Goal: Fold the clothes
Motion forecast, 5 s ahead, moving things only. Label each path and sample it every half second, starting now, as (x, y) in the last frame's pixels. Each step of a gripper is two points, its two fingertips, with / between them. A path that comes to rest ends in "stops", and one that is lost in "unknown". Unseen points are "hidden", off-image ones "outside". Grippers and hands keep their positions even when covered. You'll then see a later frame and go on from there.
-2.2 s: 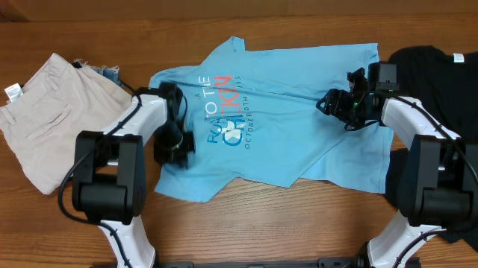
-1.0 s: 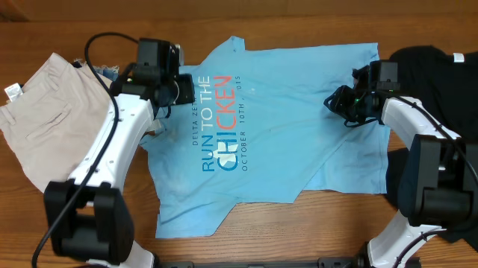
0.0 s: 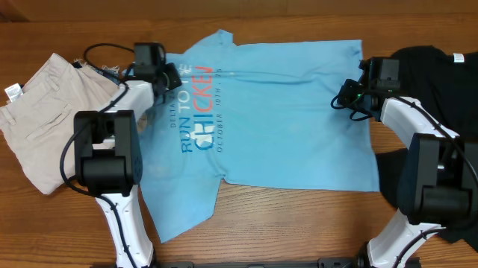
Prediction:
light blue printed T-shirt: (246, 125) (251, 121) (261, 120) (266, 120) (266, 120) (266, 120) (266, 120) (266, 120) (266, 120) (271, 121) (273, 121)
black garment: (441, 141) (440, 141) (439, 141) (440, 142) (446, 151) stops
robot's left gripper: (168, 78)/(168, 78) (166, 78)/(176, 74) (163, 61)/(179, 56) (170, 75)/(172, 74) (158, 75)/(162, 74) (141, 102)/(144, 102) (159, 140)/(161, 139) (171, 179)/(173, 178) (168, 186)/(170, 186) (168, 190)/(173, 188) (172, 202)/(186, 197)
robot's right gripper: (342, 96)/(344, 97) (355, 95)/(355, 96) (381, 88)/(397, 98) (415, 109)/(415, 109) (464, 133)/(471, 145) (430, 84)/(440, 99) (369, 143)/(385, 161) (360, 173)/(369, 189) (372, 182)/(372, 182) (409, 172)/(409, 172) (408, 167)/(408, 168)

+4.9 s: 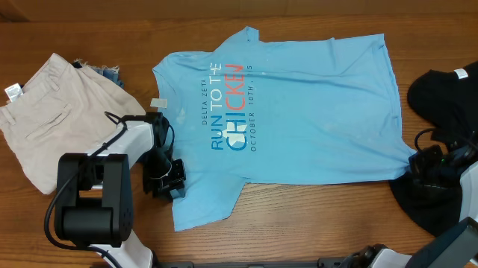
light blue printed T-shirt: (273, 121) (273, 121) (277, 114) (280, 105) (282, 93) (281, 99) (281, 102) (279, 95) (279, 90) stops
robot's left gripper: (172, 201)/(184, 196) (176, 213)/(188, 207) (183, 209)/(184, 209) (181, 144)/(181, 144) (173, 122)/(173, 122) (171, 136)/(171, 136) (165, 132)/(165, 132) (169, 118)/(169, 118) (171, 101)/(171, 101) (171, 100)/(177, 99) (169, 114)/(193, 113)
robot's right gripper: (408, 168)/(408, 168) (407, 167)/(407, 167) (407, 165)/(407, 165) (405, 137)/(405, 137) (413, 98)/(413, 98) (399, 138)/(399, 138) (408, 144)/(408, 144) (391, 120)/(392, 120) (392, 100)/(393, 101) (394, 86)/(399, 97) (382, 102)/(390, 120)

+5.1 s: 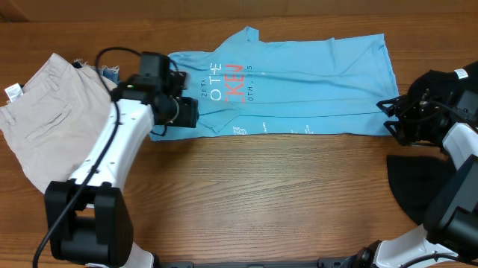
light blue printed T-shirt: (279, 89) (279, 89) (279, 89) (279, 89) (279, 90) (279, 90) (279, 90) (283, 105) (284, 117) stops
robot's left gripper: (178, 116)/(198, 117) (183, 132)/(210, 133) (184, 138)/(210, 135) (183, 137)/(210, 132) (182, 140)/(198, 134) (170, 150)/(196, 140) (171, 141)/(186, 133) (178, 157)/(178, 157) (170, 176)/(184, 172) (173, 110)/(206, 105) (199, 57)/(223, 59)
robot's right gripper: (377, 105)/(385, 123) (374, 116)/(385, 136) (378, 120)/(386, 141) (384, 130)/(385, 132) (385, 133)/(385, 133) (386, 134)/(386, 134) (386, 134)/(386, 134) (395, 141)/(395, 141) (400, 149)/(404, 157) (427, 96)/(438, 114) (384, 77)/(398, 87)

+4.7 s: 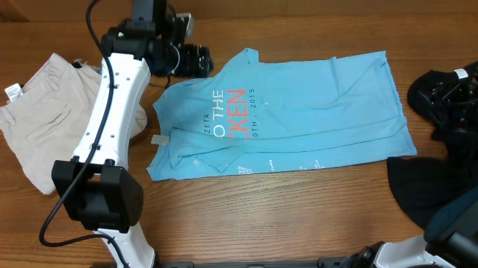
robot's left gripper: (182, 69)/(211, 68) (207, 67)/(229, 69) (208, 76)/(229, 76) stops
robot's right gripper: (420, 90)/(430, 107) (374, 65)/(393, 73) (376, 57)/(390, 63) (373, 71)/(377, 74) (375, 68)/(383, 73) (388, 53)/(400, 60) (379, 57)/(394, 65) (381, 67)/(394, 80) (400, 42)/(417, 54) (371, 52)/(386, 59) (377, 57)/(379, 58)

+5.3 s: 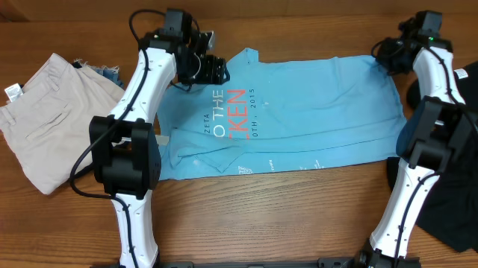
light blue printed T-shirt: (284, 119) (280, 121) (277, 122) (277, 123) (277, 124) stops
robot's left gripper: (206, 76)/(228, 75) (203, 62)/(226, 62) (203, 63)/(226, 62) (202, 62)/(228, 62) (222, 55)/(245, 59) (230, 55)/(245, 59) (237, 60)/(237, 60) (244, 75)/(244, 75) (235, 82)/(256, 95) (193, 67)/(211, 69) (214, 74)/(229, 77)
robot's right gripper: (379, 58)/(381, 59) (389, 54)/(390, 54) (391, 91)/(392, 91) (396, 102)/(399, 103) (394, 99)/(396, 100) (388, 96)/(391, 96) stops

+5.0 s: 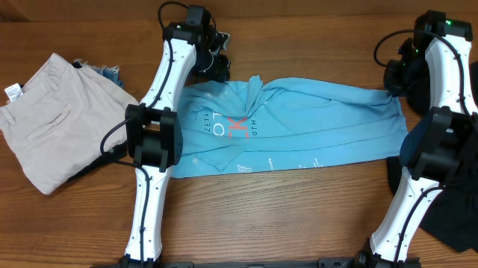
light blue printed T-shirt: (277, 127) (277, 126) (277, 123) (279, 121) (279, 121) (279, 121) (278, 117) stops
robot's left gripper: (214, 74)/(229, 77) (219, 69)/(219, 69) (196, 51)/(196, 51) (171, 50)/(196, 55) (217, 47)/(235, 54) (232, 68)/(246, 76) (234, 59)/(234, 59) (227, 41)/(227, 41) (214, 45)/(240, 53) (194, 45)/(212, 45) (208, 54)/(209, 54)
robot's right gripper: (388, 96)/(391, 97) (388, 96)/(390, 97) (390, 88)/(390, 88) (387, 61)/(387, 61) (387, 60)/(387, 60) (387, 63)/(387, 63) (387, 64)/(387, 64) stops

